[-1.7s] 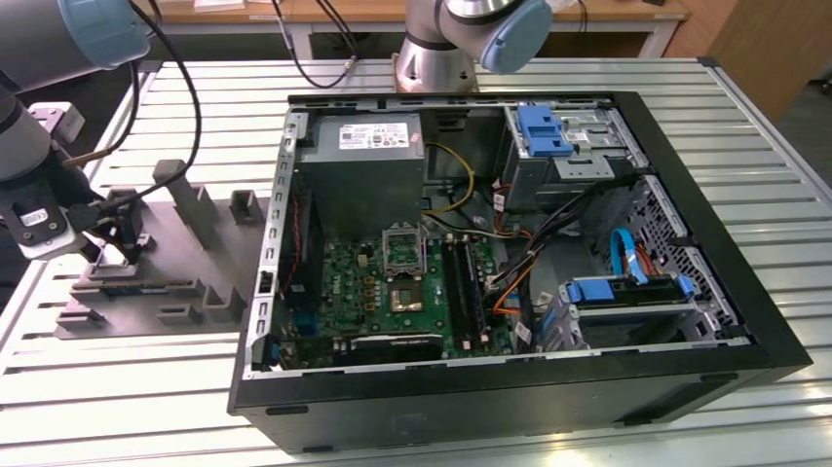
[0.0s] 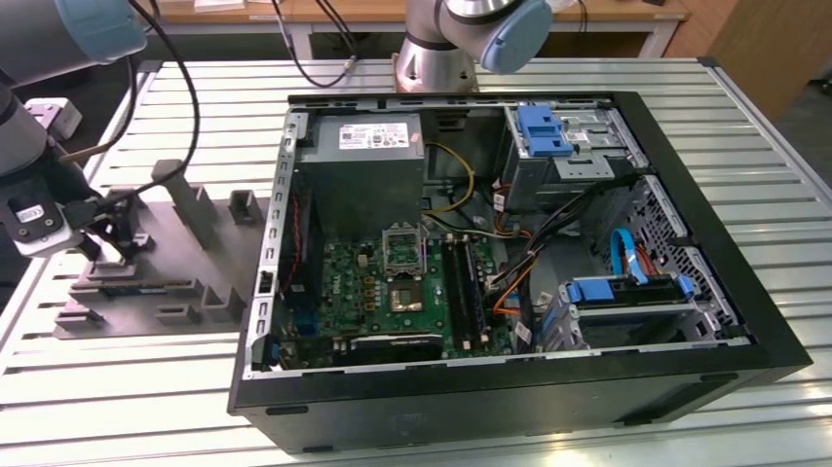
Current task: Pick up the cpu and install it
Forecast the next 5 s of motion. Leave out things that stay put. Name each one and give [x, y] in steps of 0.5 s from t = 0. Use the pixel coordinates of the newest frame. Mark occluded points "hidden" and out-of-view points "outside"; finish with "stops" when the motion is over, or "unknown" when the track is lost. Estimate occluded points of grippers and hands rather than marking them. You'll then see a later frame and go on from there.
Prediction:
cpu chip: [110, 263] [108, 262] [106, 260] [104, 258] [103, 257] [102, 257] stops

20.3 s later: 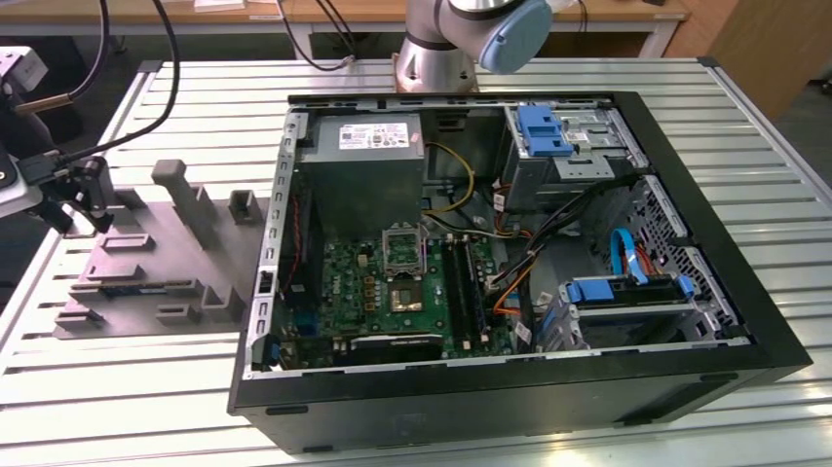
cpu chip: [79, 236] [78, 235] [77, 234] [76, 233] [75, 232] [73, 230] [72, 229] stops

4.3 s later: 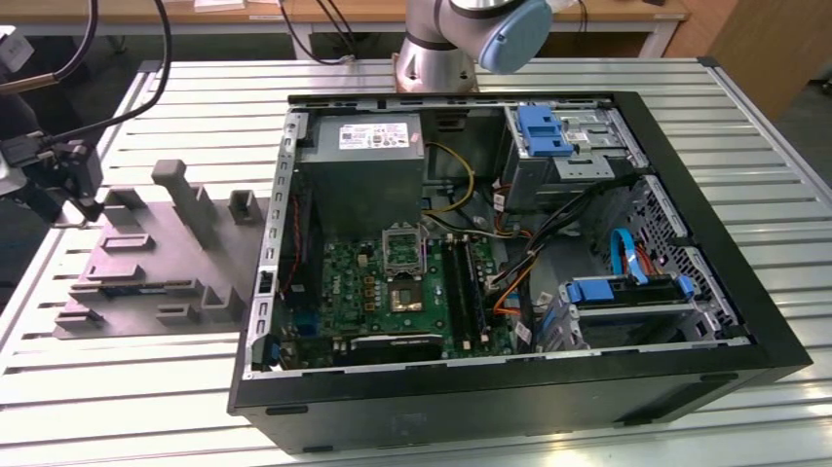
cpu chip: [69, 226] [68, 225] [66, 224] [65, 223] [64, 222] [63, 221] [62, 220] [62, 219] [61, 219] stops

